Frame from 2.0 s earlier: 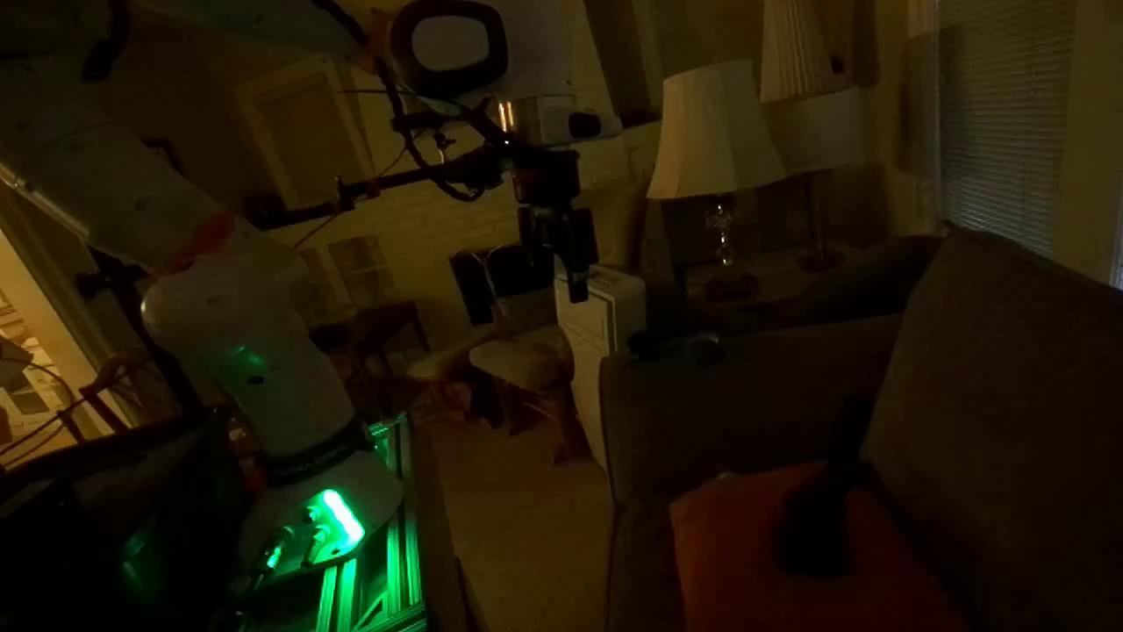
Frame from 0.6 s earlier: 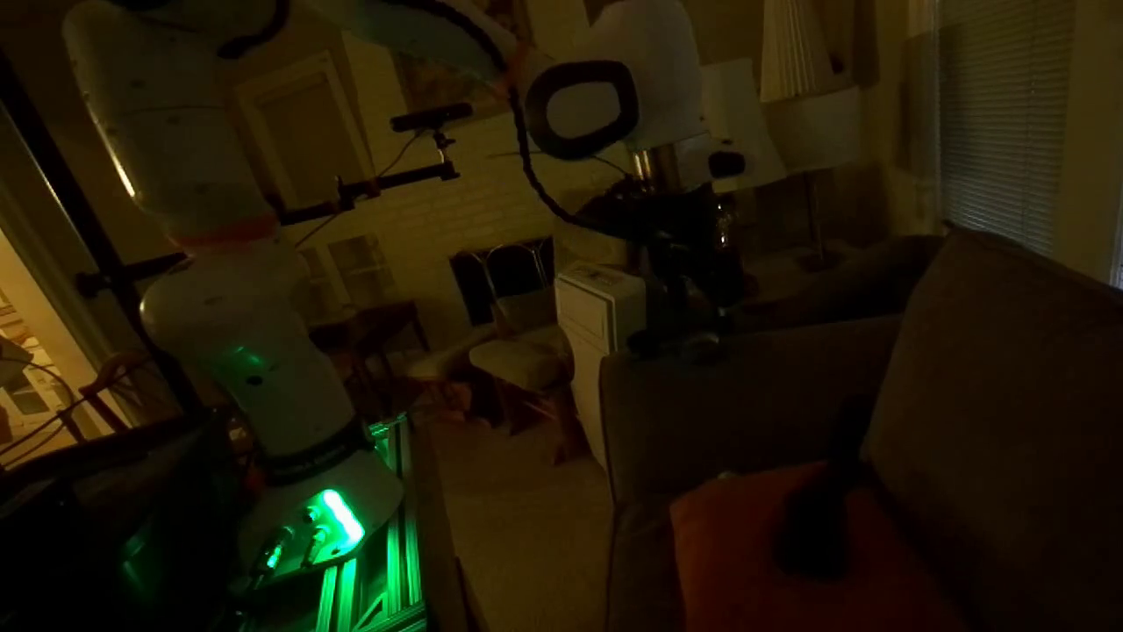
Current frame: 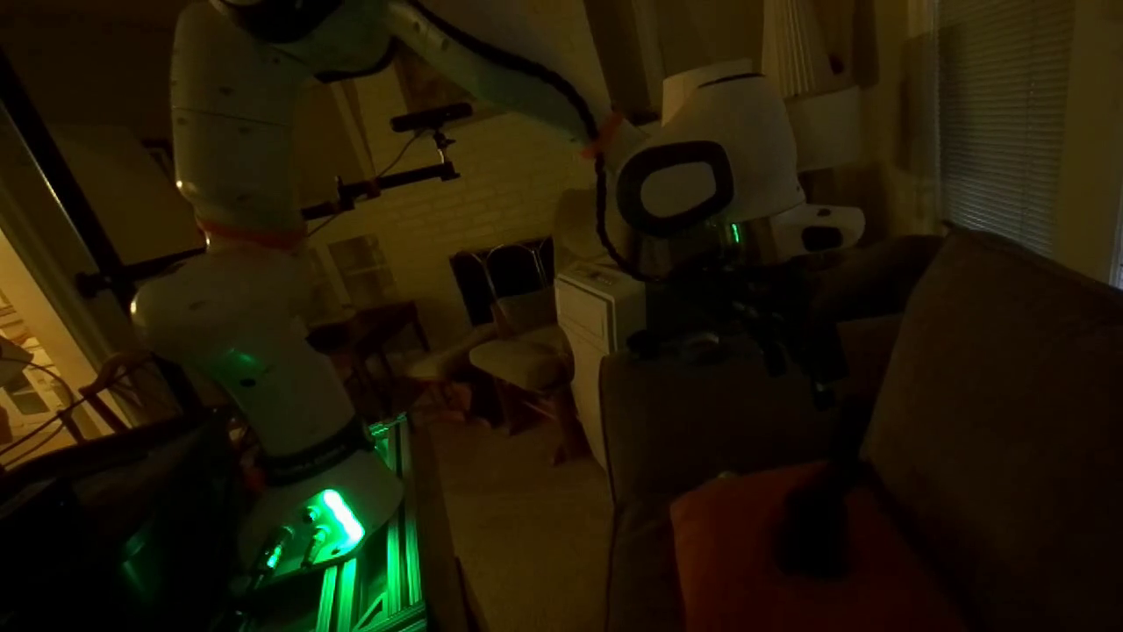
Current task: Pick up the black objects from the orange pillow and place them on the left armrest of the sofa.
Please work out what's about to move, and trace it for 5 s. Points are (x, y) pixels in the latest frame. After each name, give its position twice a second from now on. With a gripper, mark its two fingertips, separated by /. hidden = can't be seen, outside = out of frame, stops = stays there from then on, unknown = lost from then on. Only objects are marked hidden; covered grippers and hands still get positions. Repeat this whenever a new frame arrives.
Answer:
chunky black object: (812, 534) (812, 534) (812, 534) (812, 534) (812, 534) (813, 532) (816, 527) (828, 471) (791, 351) (735, 303) (734, 301)
gripper: (825, 407)/(779, 377) (836, 405)/(791, 375) (856, 447)/(814, 409) (852, 507)/(816, 466) (855, 556)/(820, 510) (851, 545)/(828, 518) (848, 537)/(844, 532) (855, 481)/(850, 477) (815, 346)/(810, 345) (747, 292)/(743, 292) (753, 295)/(749, 295)

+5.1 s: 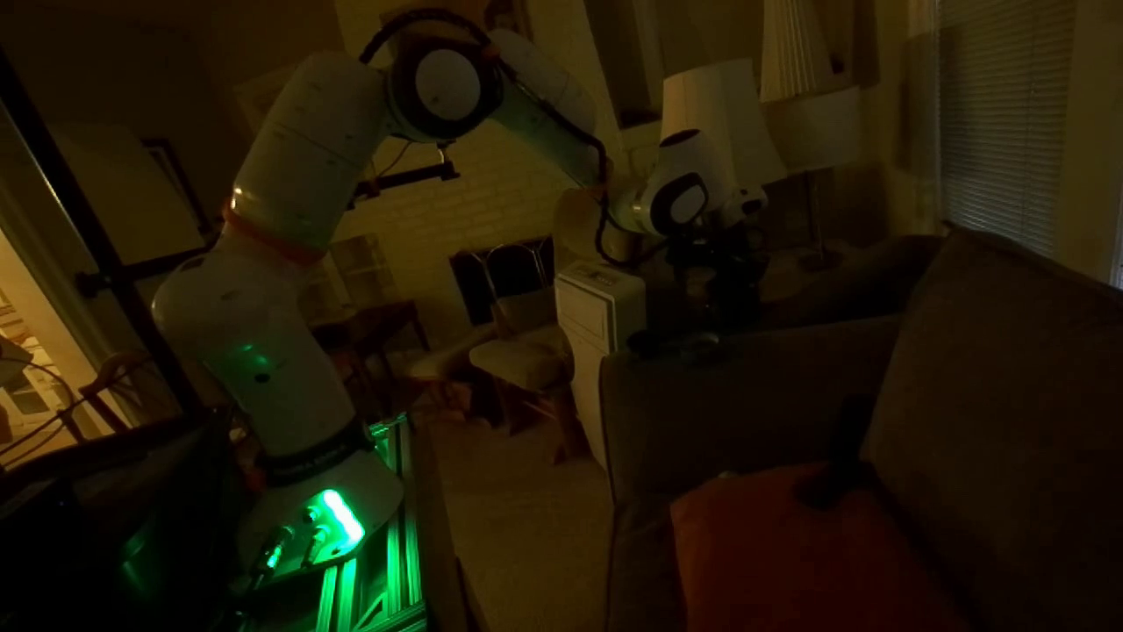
chunky black object: (733, 300) (756, 293) (750, 308) (744, 314) (749, 315) (754, 322) stops
gripper: (755, 294)/(751, 293) (778, 287)/(774, 287) (769, 303)/(765, 302) (767, 306)/(763, 306) (772, 306)/(768, 306) (776, 312)/(772, 311) (773, 317)/(769, 317) (767, 318)/(764, 318) (773, 316)/(757, 315) (781, 307)/(745, 304) (798, 265)/(760, 265)

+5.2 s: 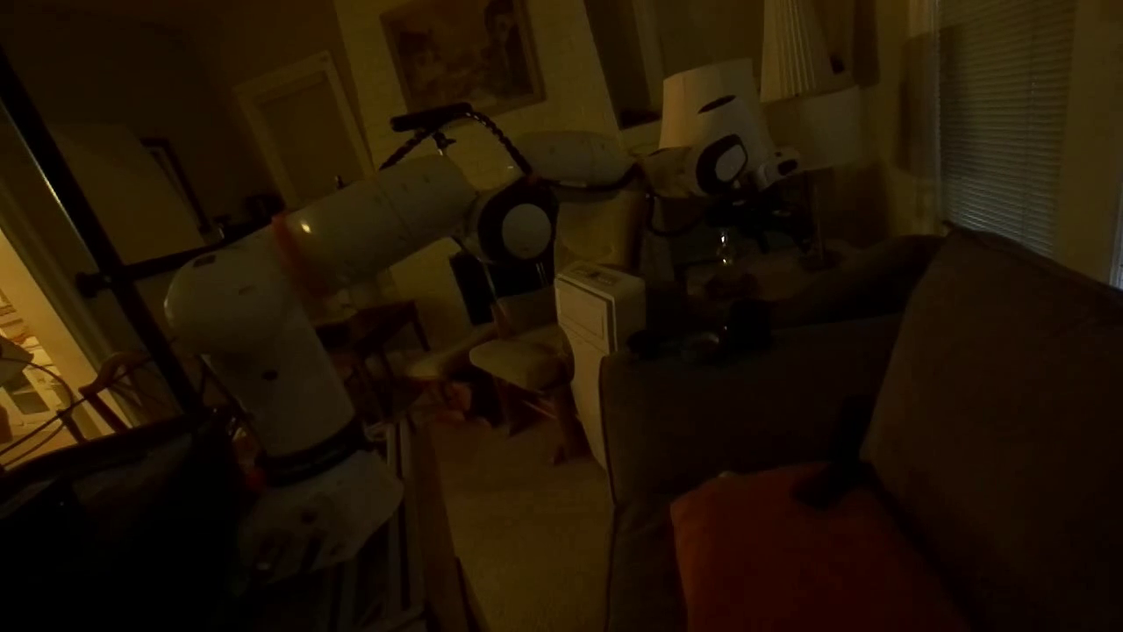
gripper: (807, 251)/(769, 252) (807, 251)/(770, 252) (816, 262)/(777, 263) (855, 302)/(805, 298) (861, 340)/(809, 332) (864, 396)/(810, 382) (865, 489)/(807, 464) (847, 484)/(791, 468) (847, 485)/(792, 468) (836, 495)/(782, 477) (842, 484)/(789, 470)

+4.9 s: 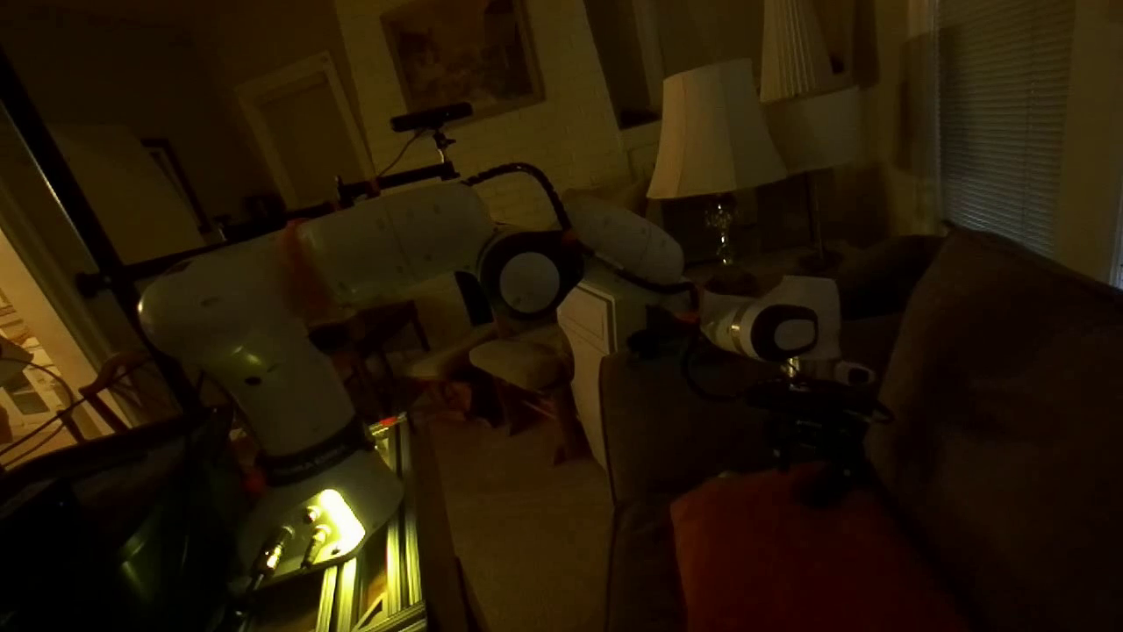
gripper: (842, 488)/(788, 473) (841, 492)/(788, 476) (845, 494)/(792, 477) (847, 484)/(797, 466) (844, 497)/(796, 475) (850, 514)/(807, 492) (840, 510)/(811, 495) (815, 478)/(805, 474) (803, 449)/(802, 449) (824, 490)/(797, 478) (845, 505)/(792, 484)

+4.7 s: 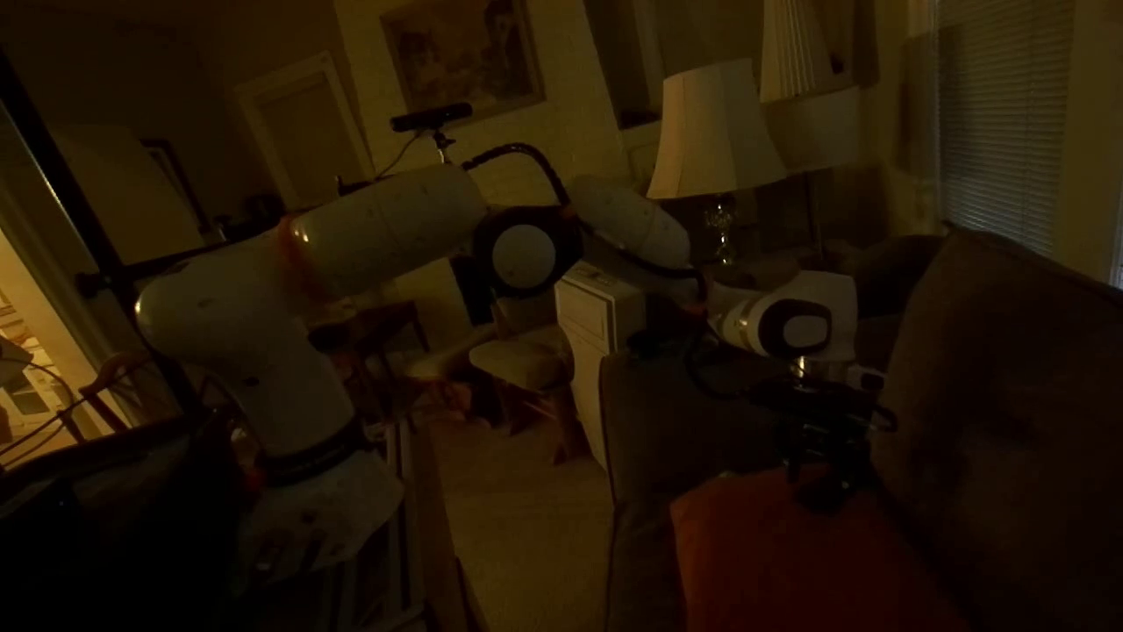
long black object: (839, 470) (839, 470) (839, 470) (839, 471) (839, 474) (837, 476) (836, 479) (821, 466) (803, 448) (787, 383) (786, 348)
gripper: (839, 501)/(797, 484) (838, 505)/(786, 483) (839, 507)/(788, 485) (851, 501)/(799, 482) (848, 512)/(795, 493) (831, 516)/(795, 502) (829, 514)/(796, 502) (821, 501)/(789, 490) (790, 465)/(758, 454) (781, 395)/(748, 388) (770, 339)/(739, 337)

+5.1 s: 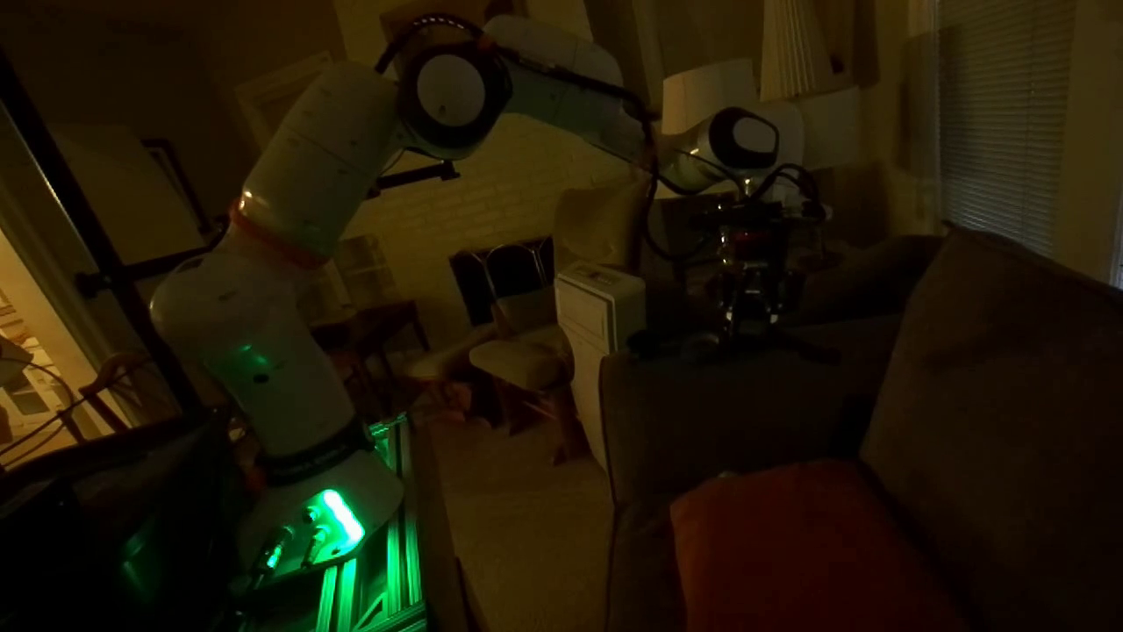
long black object: (786, 344) (784, 331) (757, 285) (737, 280) (742, 290) (744, 291) (747, 287) (753, 276) (754, 281) (753, 289) (749, 300)
gripper: (770, 340)/(739, 338) (771, 332)/(741, 330) (758, 277)/(728, 283) (742, 257)/(710, 263) (761, 251)/(731, 261) (758, 250)/(728, 260) (753, 227)/(730, 241) (765, 221)/(749, 237) (769, 235)/(754, 250) (769, 243)/(755, 258) (767, 253)/(753, 266)

